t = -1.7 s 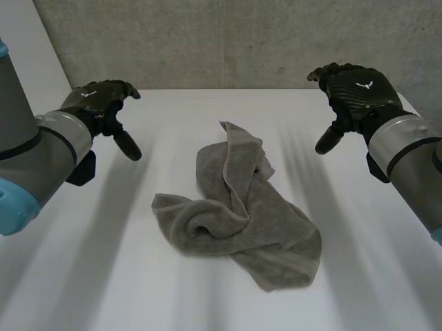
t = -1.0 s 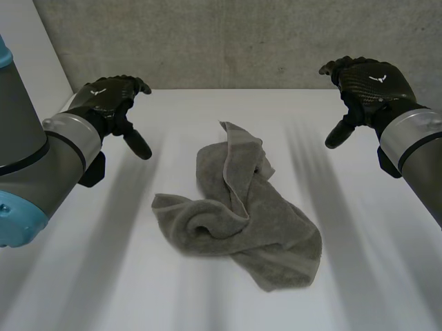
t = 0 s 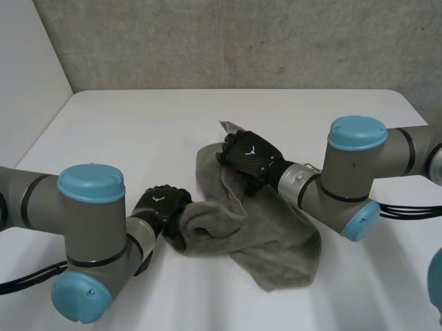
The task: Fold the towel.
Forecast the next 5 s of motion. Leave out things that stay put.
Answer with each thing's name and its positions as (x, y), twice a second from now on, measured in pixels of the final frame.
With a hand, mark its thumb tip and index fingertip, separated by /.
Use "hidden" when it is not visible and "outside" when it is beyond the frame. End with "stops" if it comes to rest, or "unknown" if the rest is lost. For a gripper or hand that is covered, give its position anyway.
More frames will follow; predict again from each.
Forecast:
gray towel: (242, 214) (234, 203) (237, 138) (237, 143) (230, 189) (230, 191) stops
left robot hand: (181, 247)/(189, 201) (161, 188)/(169, 155) (135, 101)/(143, 76) (131, 149)/(144, 116) (141, 229)/(161, 183) (136, 245)/(161, 197) (126, 255)/(156, 210) stops
right robot hand: (249, 191)/(220, 160) (272, 160)/(250, 133) (306, 93)/(288, 68) (306, 151)/(284, 123) (300, 220)/(272, 187) (303, 218)/(272, 189) (302, 219)/(269, 195) (305, 223)/(275, 200) (309, 228)/(280, 205) (311, 234)/(284, 212) (314, 243)/(286, 223)

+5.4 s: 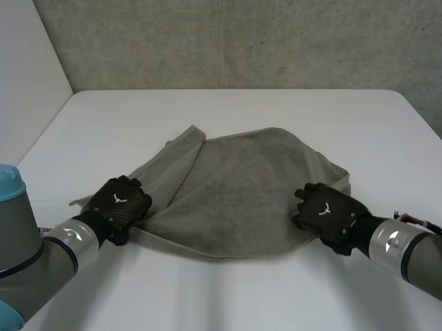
gray towel: (231, 197) (233, 196) (235, 196) (231, 189) (225, 163) (202, 105) (221, 164) (228, 172) (229, 173) (230, 171) (229, 169)
left robot hand: (124, 239)/(145, 211) (115, 241)/(134, 212) (105, 243)/(123, 214) (109, 226)/(123, 205) (113, 139)/(124, 121) (88, 102)/(100, 83) (104, 190)/(112, 174) (96, 187)/(103, 175) (98, 188)/(105, 177) stops
right robot hand: (325, 241)/(296, 221) (327, 241)/(301, 223) (330, 242)/(307, 225) (331, 223)/(309, 205) (318, 134)/(294, 112) (327, 138)/(308, 110) (325, 205)/(306, 188) (324, 232)/(309, 214) (320, 239)/(290, 210) (329, 243)/(297, 219) (348, 230)/(318, 205)

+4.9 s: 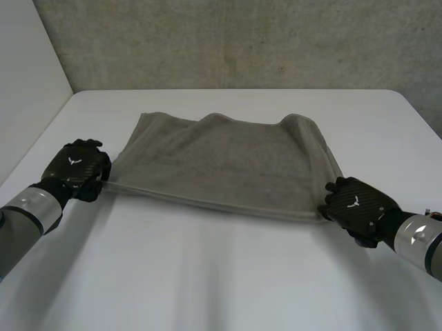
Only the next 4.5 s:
gray towel: (228, 168) (232, 175) (232, 176) (225, 178) (223, 180) (233, 178) (234, 176) (233, 179) stops
left robot hand: (99, 189)/(106, 178) (100, 190)/(107, 180) (99, 188)/(105, 178) (85, 178)/(94, 167) (83, 169)/(93, 157) (121, 161)/(130, 149) (132, 149)/(142, 130) (131, 151)/(147, 101) (128, 178)/(145, 127) (103, 177)/(115, 130)
right robot hand: (352, 234)/(323, 212) (335, 220)/(303, 189) (330, 228)/(301, 202) (360, 192)/(336, 170) (377, 160)/(358, 140) (348, 150)/(330, 125) (343, 152)/(325, 123) (352, 156)/(328, 109) (360, 202)/(334, 150) (361, 212)/(340, 173)

